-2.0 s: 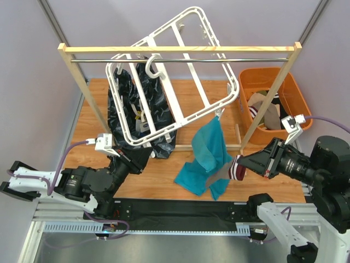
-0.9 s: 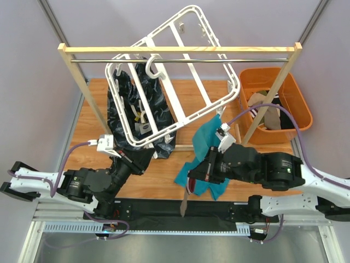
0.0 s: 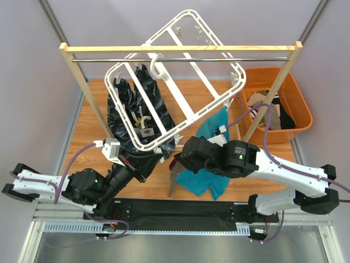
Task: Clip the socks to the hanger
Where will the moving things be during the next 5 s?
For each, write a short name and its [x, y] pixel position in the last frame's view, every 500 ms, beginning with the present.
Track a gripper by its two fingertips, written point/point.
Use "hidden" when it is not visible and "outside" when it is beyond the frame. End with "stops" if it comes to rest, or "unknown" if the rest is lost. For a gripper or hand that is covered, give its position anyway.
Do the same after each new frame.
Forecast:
brown sock with maroon striped cuff: [174, 174] [166, 171] [169, 172] [169, 171] [168, 170] [170, 170] [170, 169] [169, 167] [169, 165] [157, 171] [152, 165]
white plastic clip hanger: [174, 82] [174, 82] [176, 82] [176, 81] [177, 81] [177, 81] [173, 87] [170, 92] stops
black patterned shorts: [141, 114] [141, 115] [141, 115] [141, 114] [141, 114] [141, 114] [140, 118] [138, 122] [138, 121] stops
robot's left gripper: [160, 152]/[162, 154] [160, 152]/[162, 154] [164, 153]/[166, 155] [165, 152]/[167, 155] [165, 152]/[167, 154] [164, 151]/[167, 154] [156, 149]/[171, 161] [140, 149]/[152, 158] [140, 155]/[149, 166] [138, 162]/[143, 171] [136, 173]/[132, 183]
robot's right gripper: [177, 155]/[177, 155] [168, 149]/[168, 149] [171, 150]/[171, 150] [170, 150]/[170, 150] [171, 149]/[171, 149] [172, 149]/[172, 149] [170, 147]/[170, 148] [180, 151]/[190, 165] [213, 164]/[222, 161] [184, 133]/[193, 124] [169, 139]/[175, 130]

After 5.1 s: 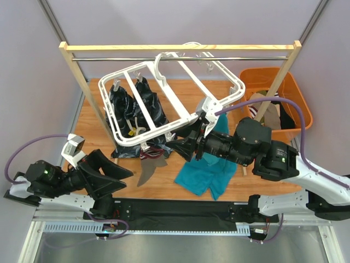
brown sock with maroon striped cuff: [151, 164] [145, 161] [144, 157] [141, 158] [138, 158] [137, 158] [142, 157] [142, 154] [150, 157] [164, 163] [163, 160]
white plastic clip hanger: [169, 92] [168, 90] [168, 88] [168, 88] [168, 89] [168, 88] [168, 88] [168, 88] [168, 89] [165, 90] [161, 91]
robot's left gripper: [132, 173]/[125, 183] [151, 170]/[143, 184] [157, 151]/[160, 157] [164, 141]/[173, 150] [146, 139]/[153, 145] [143, 141]/[150, 146] [142, 141]/[150, 146] [142, 141]/[150, 146] [148, 142]/[154, 148] [162, 146]/[166, 151] [173, 141]/[177, 148]
robot's right gripper: [165, 140]/[171, 130] [158, 137]/[163, 129] [162, 126]/[164, 125] [169, 124]/[169, 124] [172, 150]/[176, 145] [157, 142]/[165, 129] [151, 137]/[160, 125] [157, 127]/[162, 122] [165, 130]/[167, 127] [166, 136]/[167, 134] [171, 139]/[172, 137]

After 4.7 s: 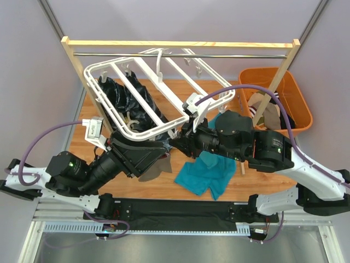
brown sock with maroon striped cuff: [158, 165] [168, 156] [167, 163] [168, 171] [167, 165] [150, 166] [154, 160] [156, 161] [154, 159] [147, 163] [147, 165]
white plastic clip hanger: [160, 91] [162, 90] [174, 90] [184, 91] [181, 89] [177, 86] [174, 86] [176, 87] stops
black patterned shorts: [136, 115] [137, 114] [140, 115] [143, 116] [143, 114] [143, 111] [142, 111] [143, 112] stops
robot's left gripper: [163, 143]/[165, 149] [167, 138]/[173, 141] [155, 140]/[159, 143] [155, 148]/[158, 153] [133, 148]/[131, 151] [150, 148]/[150, 151] [157, 144]/[160, 145] [155, 141]/[159, 140] [157, 142]/[161, 140] [162, 140]/[162, 140] [161, 139]/[161, 139]
robot's right gripper: [169, 140]/[171, 138] [171, 141]/[173, 139] [183, 144]/[185, 142] [192, 149]/[194, 147] [182, 149]/[184, 147] [162, 146]/[164, 145] [160, 147]/[162, 145] [163, 149]/[165, 147] [159, 149]/[161, 147] [161, 150]/[163, 147] [173, 169]/[184, 154]

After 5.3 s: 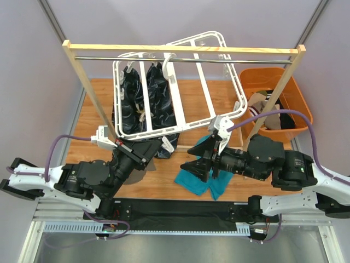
brown sock with maroon striped cuff: [139, 167] [153, 156] [145, 166] [151, 161] [147, 163] [150, 160] [147, 167] [144, 168] [144, 164] stops
robot's left gripper: [162, 140]/[162, 140] [162, 140]/[162, 140] [163, 140]/[163, 140] [163, 140]/[163, 140] [163, 140]/[163, 140] [159, 149]/[159, 142] [162, 144]/[163, 139] [163, 143]/[165, 138] [162, 142]/[164, 138] [161, 139]/[161, 138] [159, 137]/[159, 137]
robot's right gripper: [179, 163]/[185, 151] [170, 149]/[176, 140] [168, 147]/[172, 140] [167, 149]/[170, 143] [167, 148]/[169, 145] [167, 147]/[169, 144] [163, 147]/[165, 144] [164, 147]/[166, 145] [164, 149]/[165, 146] [164, 149]/[166, 146] [164, 156]/[176, 139]

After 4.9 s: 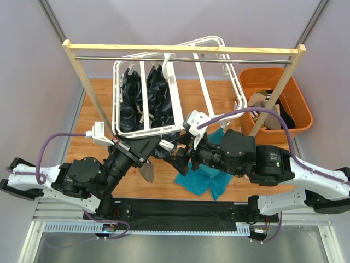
brown sock with maroon striped cuff: [145, 164] [145, 156] [138, 159] [138, 156] [138, 159] [139, 160] [133, 159] [134, 158] stops
white plastic clip hanger: [178, 87] [177, 87] [175, 88] [173, 88] [173, 88] [172, 89] [170, 89] [169, 87] stops
robot's left gripper: [159, 137]/[159, 137] [155, 136]/[155, 136] [150, 136]/[150, 136] [146, 137]/[146, 137] [147, 139]/[147, 139] [147, 147]/[147, 147] [143, 141]/[143, 141] stops
robot's right gripper: [163, 155]/[174, 139] [208, 153]/[215, 144] [251, 138]/[255, 138] [255, 150]/[257, 150] [274, 130]/[283, 137] [289, 112]/[294, 120] [284, 73]/[291, 84] [266, 91]/[274, 100] [262, 94]/[270, 101] [261, 96]/[267, 102] [263, 101]/[263, 101]

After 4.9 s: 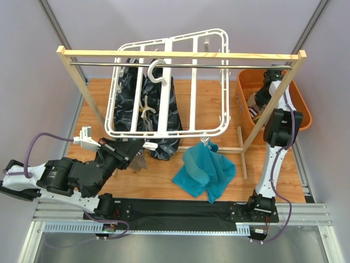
brown sock with maroon striped cuff: [265, 114] [270, 112] [269, 112] [269, 112] [269, 112] [269, 112] [269, 110] [270, 109] [283, 93] [295, 45] [288, 42]
robot's right gripper: [263, 102]/[263, 102] [280, 90]/[280, 90] [275, 93]/[281, 100] [267, 89]/[273, 94] [264, 97]/[270, 101] [265, 102]/[265, 103] [271, 94]/[271, 94] [271, 91]/[271, 91] [297, 62]/[297, 62] outside [294, 57]/[294, 57]

